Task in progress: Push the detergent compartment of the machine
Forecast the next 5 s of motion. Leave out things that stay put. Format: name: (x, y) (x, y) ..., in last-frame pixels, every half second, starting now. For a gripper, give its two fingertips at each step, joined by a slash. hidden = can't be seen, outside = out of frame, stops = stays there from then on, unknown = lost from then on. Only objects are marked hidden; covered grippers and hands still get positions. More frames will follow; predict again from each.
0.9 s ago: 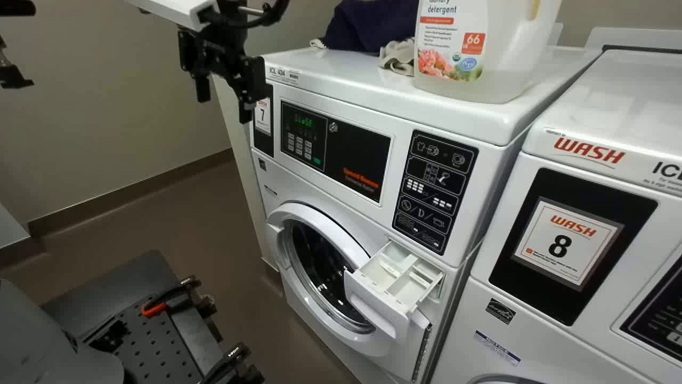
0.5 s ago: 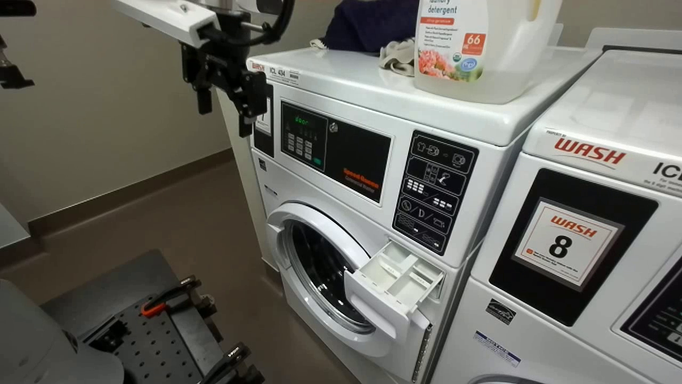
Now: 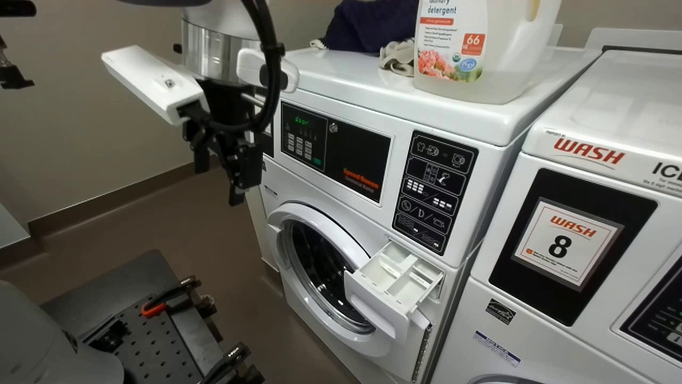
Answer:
white detergent drawer: (392, 287) (392, 287) (392, 287) (392, 287) (392, 287) (392, 287) (392, 287) (397, 283) hidden hidden (408, 270)
gripper: (238, 199)/(204, 171) (254, 274)/(221, 239) (257, 290)/(226, 250) (269, 321)/(237, 277) (300, 363)/(266, 317) (333, 382)/(294, 340) outside/(329, 355) (414, 374)/(367, 347) (447, 355)/(399, 335) (460, 349)/(414, 328) (468, 299)/(423, 289)

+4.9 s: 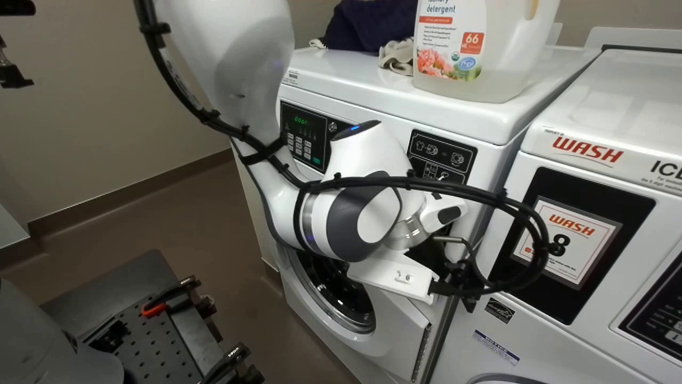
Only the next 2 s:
gripper: (471, 306)/(425, 294) (447, 294)/(406, 286) (457, 275)/(417, 269) (438, 265)/(399, 258) (409, 258)/(367, 248)

